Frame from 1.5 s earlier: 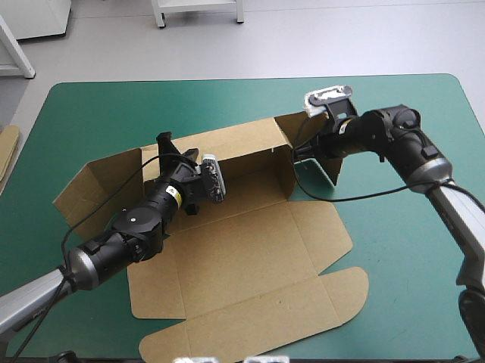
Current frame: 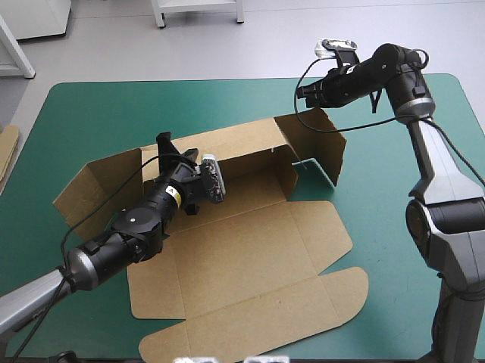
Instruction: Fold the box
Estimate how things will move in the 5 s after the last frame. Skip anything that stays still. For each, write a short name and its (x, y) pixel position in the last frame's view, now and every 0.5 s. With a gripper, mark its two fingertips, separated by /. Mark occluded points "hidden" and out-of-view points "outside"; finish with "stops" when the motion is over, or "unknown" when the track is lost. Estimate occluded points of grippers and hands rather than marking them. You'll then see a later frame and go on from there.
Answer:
right gripper: (314, 99)/(318, 101) (321, 98)/(325, 100) (320, 100)/(324, 103) (310, 109)/(313, 112) (306, 118)/(308, 122) (303, 132)/(305, 136) (300, 146)/(301, 150) (292, 163)/(293, 168) (287, 175)/(289, 180) (279, 180)/(280, 185) (279, 177)/(281, 182)

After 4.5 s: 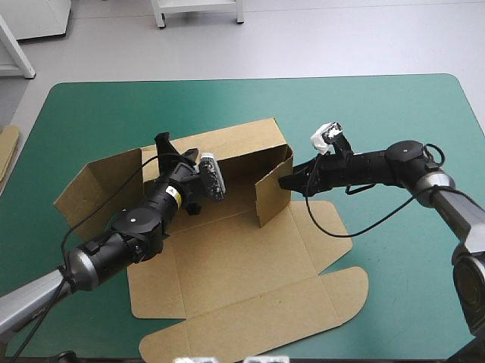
brown cardboard box: (219, 235) (219, 235) (217, 235) (214, 234) (211, 233) stops
left gripper: (189, 154)/(189, 163) (189, 154)/(189, 163) (187, 153)/(187, 162) (182, 153)/(183, 162) (178, 152)/(179, 161) (176, 152)/(177, 161) (175, 152)/(176, 161) (173, 152)/(175, 161) (172, 152)/(175, 161) (174, 154)/(180, 163) (176, 157)/(190, 170)
right gripper: (279, 180)/(280, 185) (279, 177)/(281, 183) (272, 176)/(275, 181) (262, 177)/(264, 181) (259, 169)/(261, 174) (254, 162)/(256, 166) (250, 163)/(252, 167) (249, 163)/(253, 165) (252, 157)/(261, 152) stops

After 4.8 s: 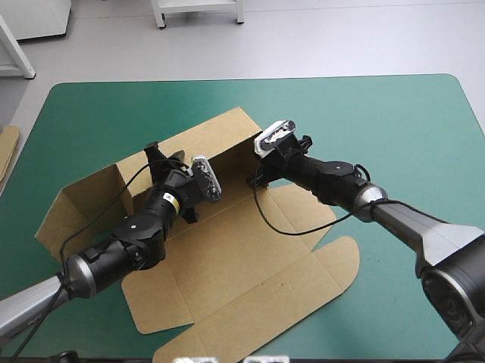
brown cardboard box: (209, 231) (210, 233) (212, 232) (216, 230) (221, 238) (241, 240) (237, 220) (244, 219) (244, 216) (240, 213) (240, 211)
left gripper: (175, 154)/(183, 163) (174, 162)/(195, 180) (149, 164)/(179, 188) (97, 146)/(131, 165) (42, 139)/(76, 146) (45, 148)/(79, 155) (42, 150)/(66, 156) (48, 154)/(71, 160) stops
right gripper: (252, 157)/(261, 152) (253, 157)/(260, 152) (255, 157)/(261, 153) (263, 158)/(268, 156) (278, 163)/(283, 162) (309, 160)/(313, 161) (320, 143)/(325, 144) (316, 144)/(321, 145) (311, 147)/(316, 148) (306, 150)/(312, 151) (304, 151)/(311, 152)

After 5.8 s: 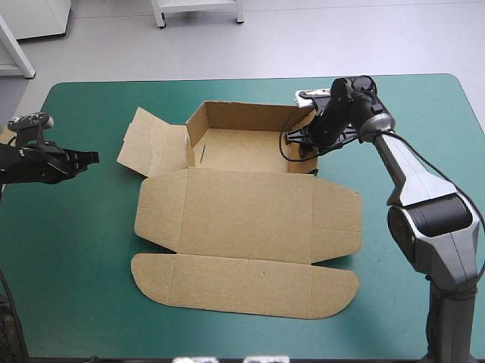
brown cardboard box: (240, 208) (249, 216) (279, 210) (270, 198) (250, 187) (230, 175) (241, 181) (258, 190) (268, 189) (276, 191) (276, 197)
left gripper: (52, 156)/(74, 161) (52, 156)/(74, 161) (50, 157)/(72, 162) (70, 154)/(87, 158) (96, 149)/(106, 153) (121, 144)/(124, 148) (143, 139)/(144, 143) (164, 132)/(165, 137) (174, 124)/(175, 129) (186, 123)/(187, 128) (187, 121)/(189, 126)
right gripper: (302, 153)/(309, 154) (308, 156)/(314, 155) (329, 140)/(336, 140) (331, 126)/(337, 126) (327, 113)/(333, 114) (323, 101)/(330, 102) (319, 105)/(326, 106) (315, 113)/(322, 114) (317, 117)/(324, 117) (320, 119)/(327, 119) (320, 125)/(327, 125)

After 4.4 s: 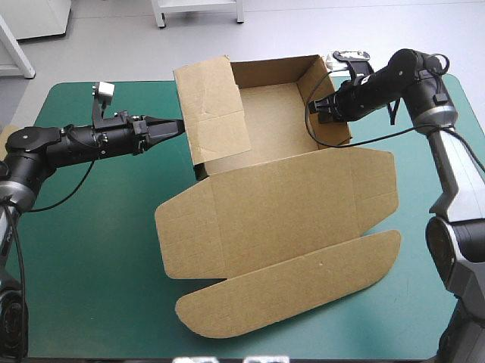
brown cardboard box: (276, 190) (277, 197) (270, 200) (261, 204) (264, 211) (263, 212) (262, 214) (259, 216) (252, 221) stops
left gripper: (186, 123)/(187, 128) (186, 120)/(188, 126) (195, 128)/(196, 134) (192, 132)/(194, 137) (185, 149)/(191, 152) (177, 156)/(184, 157) (173, 153)/(183, 154) (171, 152)/(183, 152) (178, 153)/(187, 153) (181, 162)/(190, 162) (182, 162)/(193, 162)
right gripper: (320, 118)/(327, 118) (321, 125)/(327, 125) (312, 129)/(318, 129) (303, 131)/(310, 130) (300, 134)/(307, 133) (299, 137)/(306, 135) (303, 140)/(310, 138) (305, 144)/(312, 143) (302, 154)/(310, 153) (302, 163)/(310, 162) (300, 162)/(310, 160)

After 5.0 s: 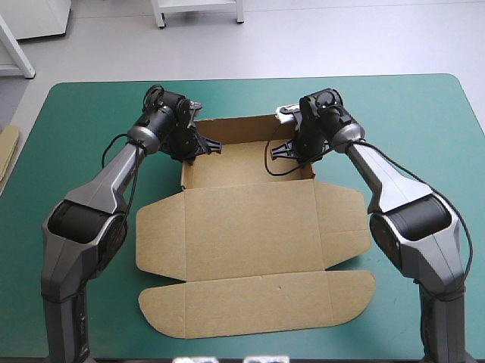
brown cardboard box: (252, 225) (253, 221) (253, 208) (253, 208) (253, 208) (253, 208) (253, 208) (253, 208) (253, 208) (256, 214) (277, 210)
left gripper: (182, 163)/(191, 163) (179, 153)/(212, 157) (173, 137)/(207, 144) (166, 132)/(197, 140) (148, 151)/(181, 157) (127, 179)/(166, 181) (107, 196)/(149, 199) (97, 204)/(139, 206) (94, 206)/(137, 208) stops
right gripper: (302, 163)/(310, 162) (284, 151)/(311, 147) (287, 137)/(314, 134) (294, 128)/(320, 123) (302, 139)/(326, 134) (305, 138)/(330, 134) (304, 134)/(331, 131) (299, 139)/(327, 135) (292, 146)/(322, 142) (300, 150)/(314, 147) (321, 148)/(330, 146)

